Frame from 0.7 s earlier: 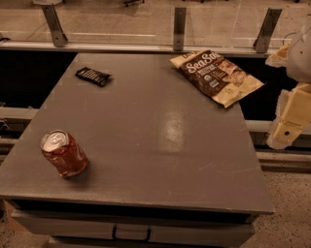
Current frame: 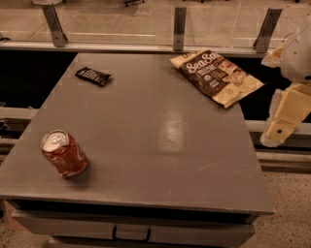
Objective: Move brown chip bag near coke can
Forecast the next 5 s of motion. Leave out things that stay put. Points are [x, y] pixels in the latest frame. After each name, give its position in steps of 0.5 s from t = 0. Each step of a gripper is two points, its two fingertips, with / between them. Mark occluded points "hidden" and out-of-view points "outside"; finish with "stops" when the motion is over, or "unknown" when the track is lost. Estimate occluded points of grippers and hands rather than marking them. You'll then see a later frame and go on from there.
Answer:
brown chip bag: [216, 77] [216, 77] [216, 77] [216, 77] [216, 76] [216, 75] [210, 68] [204, 55] [202, 35] [188, 45] [163, 55]
robot gripper with yellow fingers: [266, 142]/[263, 62] [245, 124]/[250, 58] [224, 106]/[236, 54] [210, 93]/[226, 54] [210, 90]/[223, 60] [210, 87]/[220, 66] [208, 74]/[215, 60] [205, 55]/[210, 45] [205, 36]/[210, 25] [191, 45]/[197, 34] [168, 56]/[174, 44]

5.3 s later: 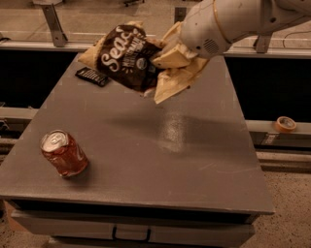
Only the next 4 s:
brown chip bag: [144, 62] [124, 79] [115, 97] [116, 113] [118, 129] stops
robot gripper with yellow fingers: [153, 63]/[158, 50] [133, 79]/[139, 67] [122, 97]/[127, 84] [117, 114]/[123, 93] [112, 131]/[119, 102] [119, 144]/[131, 82] [134, 133]/[149, 62] [165, 91]/[186, 28] [202, 41]/[223, 0]

